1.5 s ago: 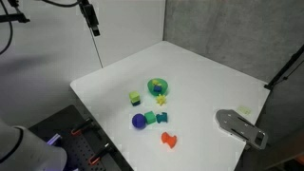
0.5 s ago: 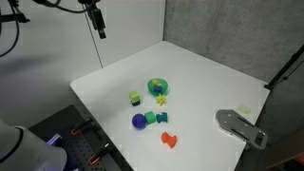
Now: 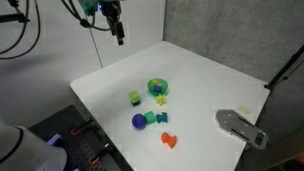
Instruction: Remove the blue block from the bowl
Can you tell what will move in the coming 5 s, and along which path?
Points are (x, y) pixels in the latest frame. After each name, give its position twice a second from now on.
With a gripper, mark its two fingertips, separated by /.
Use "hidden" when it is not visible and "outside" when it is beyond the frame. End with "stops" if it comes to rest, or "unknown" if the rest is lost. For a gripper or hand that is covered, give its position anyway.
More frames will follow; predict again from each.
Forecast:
gripper: (121, 45)/(115, 37) (138, 52)/(132, 43) (148, 66)/(142, 58) (151, 70)/(146, 62) (151, 73)/(146, 66) (155, 78)/(148, 71) (161, 81)/(152, 76) (161, 84)/(151, 79) (163, 82)/(154, 77) (160, 83)/(152, 78) (161, 84)/(152, 79)

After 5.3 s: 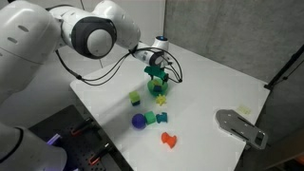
blue block: (158, 89) (158, 88) (157, 87) (158, 86) (159, 85) (159, 85) (160, 82) (159, 77) (159, 73) (158, 69) (164, 75)
gripper: (163, 84)/(153, 80) (162, 84)/(152, 81) (161, 83)/(150, 82) (160, 85)/(151, 83) (160, 84)/(155, 83) (159, 83)/(158, 83) (161, 80)/(160, 80) (163, 75)/(162, 75) (163, 69)/(163, 69) (162, 65)/(161, 65) (165, 70)/(164, 70)

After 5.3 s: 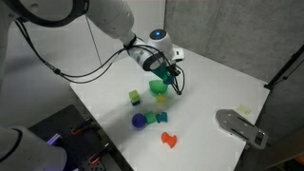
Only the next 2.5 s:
blue block: (168, 80) (171, 95) (171, 105) stops
gripper: (173, 77)/(173, 76) (177, 92)/(176, 91) (176, 97)/(170, 92) (166, 92)/(157, 85) (155, 84)/(144, 77) (148, 76)/(137, 69)

